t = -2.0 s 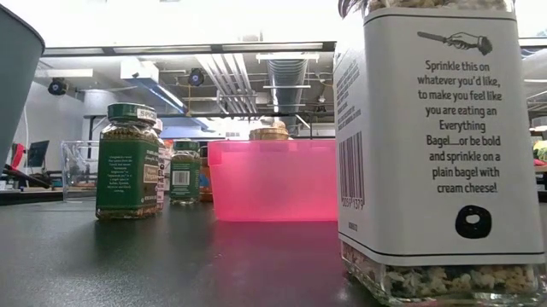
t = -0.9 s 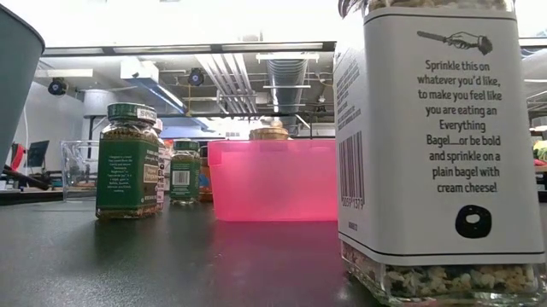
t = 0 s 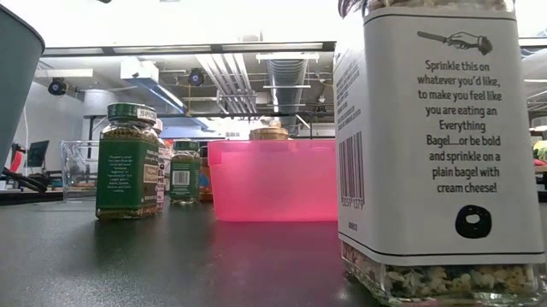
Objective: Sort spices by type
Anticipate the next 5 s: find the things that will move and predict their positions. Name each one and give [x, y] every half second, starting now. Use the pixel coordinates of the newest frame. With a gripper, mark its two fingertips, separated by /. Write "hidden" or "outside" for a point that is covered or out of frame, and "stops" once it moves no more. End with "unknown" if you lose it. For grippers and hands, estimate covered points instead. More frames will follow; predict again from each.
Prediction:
white-label bagel seasoning jar: [438, 136] [438, 136] [438, 136] [437, 136] [438, 123] [410, 87] [315, 53] [220, 19] [198, 9] [188, 4] [189, 4]

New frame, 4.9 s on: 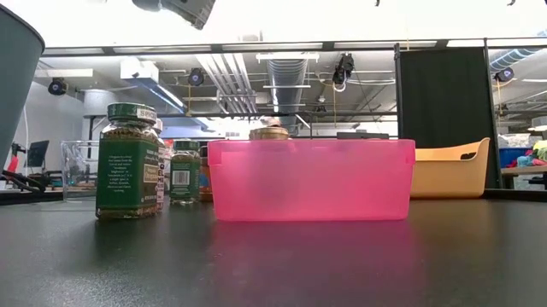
white-label bagel seasoning jar: [189, 4] hidden hidden hidden hidden hidden [294, 3] [299, 3] [289, 7] [262, 18] [236, 29]

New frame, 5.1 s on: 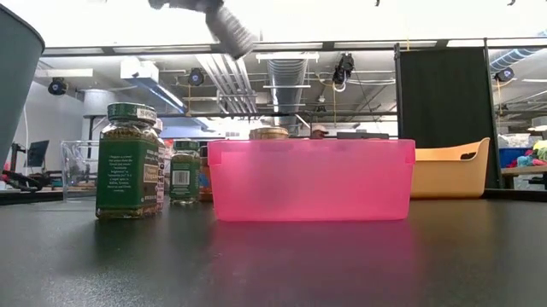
white-label bagel seasoning jar: [231, 31] [166, 84] [158, 123] [162, 148] [164, 159] [163, 169] [163, 171] stops
left gripper: [210, 13]/[222, 4] [151, 65]/[174, 68] [145, 109]/[168, 112] [150, 133]/[171, 135] [152, 142]/[171, 145] [149, 150]/[168, 152] [149, 153]/[169, 155] [152, 156]/[171, 157] [149, 158]/[172, 158] [143, 154]/[170, 155] [149, 125]/[172, 124]

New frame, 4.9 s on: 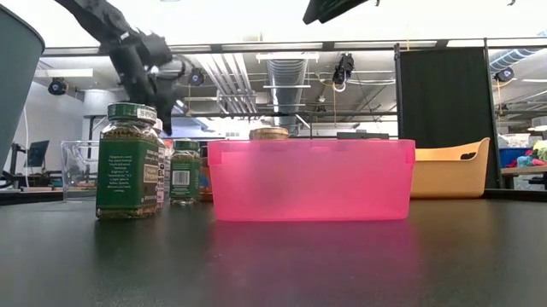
left gripper: [144, 133]/[170, 136] [171, 91]/[179, 78] [177, 63]/[175, 40] [181, 67]/[181, 45] [187, 73]/[187, 54] stops
right gripper: [305, 23]/[321, 22] [309, 24]/[321, 31] [361, 39]/[376, 51] [414, 48]/[428, 61] outside outside outside outside outside outside [519, 36]/[545, 26]

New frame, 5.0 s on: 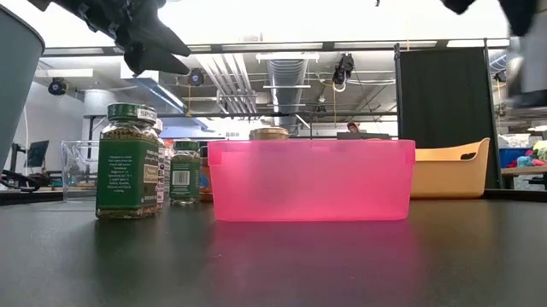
copper-lidded spice jar: [532, 58] [459, 78] [386, 99] [328, 120] [322, 145] [304, 160] [292, 162] [291, 162] [289, 162] [284, 162] [279, 162]
left gripper: [190, 72]/[191, 54] [188, 67]/[188, 47] [186, 62]/[186, 40] [185, 57]/[184, 34] [184, 58]/[183, 36] [183, 59]/[183, 38] [183, 60]/[183, 38] [183, 60]/[183, 39] [183, 62]/[182, 41] stops
right gripper: [519, 36]/[545, 26] [445, 60]/[468, 51] [372, 84]/[391, 76] [313, 108]/[330, 100] [310, 121]/[326, 115] [297, 108]/[314, 113] [294, 72]/[306, 89] [314, 59]/[321, 66] [323, 98]/[328, 99] [309, 148]/[315, 150] [302, 152]/[308, 153]

